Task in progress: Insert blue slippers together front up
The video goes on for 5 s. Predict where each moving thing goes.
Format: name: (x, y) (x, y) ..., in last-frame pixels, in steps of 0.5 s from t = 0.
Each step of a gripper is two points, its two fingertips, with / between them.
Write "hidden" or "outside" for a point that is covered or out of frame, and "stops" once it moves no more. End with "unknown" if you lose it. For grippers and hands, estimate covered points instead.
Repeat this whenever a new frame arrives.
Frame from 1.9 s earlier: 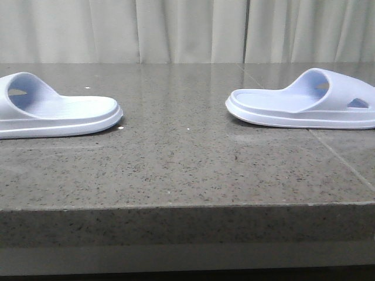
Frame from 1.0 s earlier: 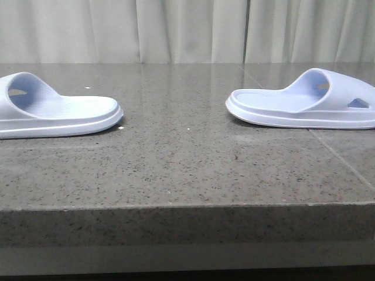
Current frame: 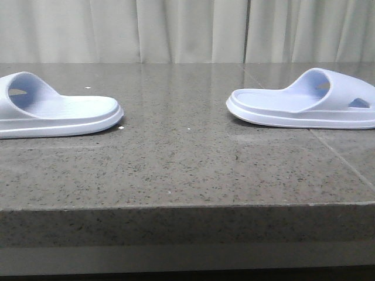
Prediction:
light blue slipper: (46, 109) (46, 109) (46, 109) (46, 109) (46, 109) (46, 109) (48, 109) (53, 109) (63, 109) (80, 94) (90, 88)
robot's left gripper: outside outside outside outside outside outside outside outside outside (7, 49)/(10, 46) (15, 35)/(18, 31)

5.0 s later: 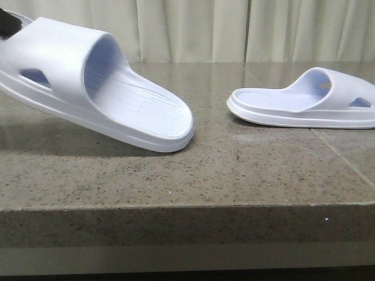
light blue slipper: (90, 88) (90, 88) (96, 83) (106, 76) (121, 78) (146, 96) (171, 114) (158, 115) (158, 114) (170, 114) (173, 115)
light blue slipper: (315, 104) (315, 104) (322, 89) (334, 64) (332, 52) (308, 62) (284, 71) (234, 83) (211, 87) (233, 88) (226, 87)
robot's left gripper: (15, 35)/(18, 31) (15, 35)/(18, 32) (15, 35)/(18, 32) (17, 27)/(20, 23) (64, 50)/(67, 46) (100, 93)/(103, 89) (105, 98)/(108, 95) (91, 105)/(94, 102) (93, 103)/(96, 100) (102, 97)/(105, 94) (107, 110)/(110, 107)
robot's right gripper: outside outside outside (364, 90)/(370, 94) outside outside (359, 33)/(365, 39) (250, 78)/(255, 83) (261, 65)/(269, 71) outside outside

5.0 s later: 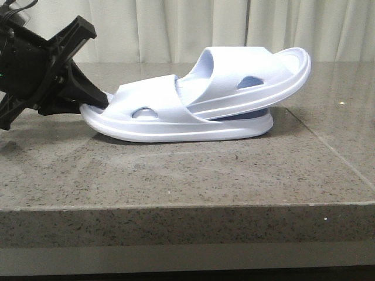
robot's left gripper: (107, 110)/(110, 107) (81, 110)/(105, 92) outside outside outside outside outside outside outside outside outside

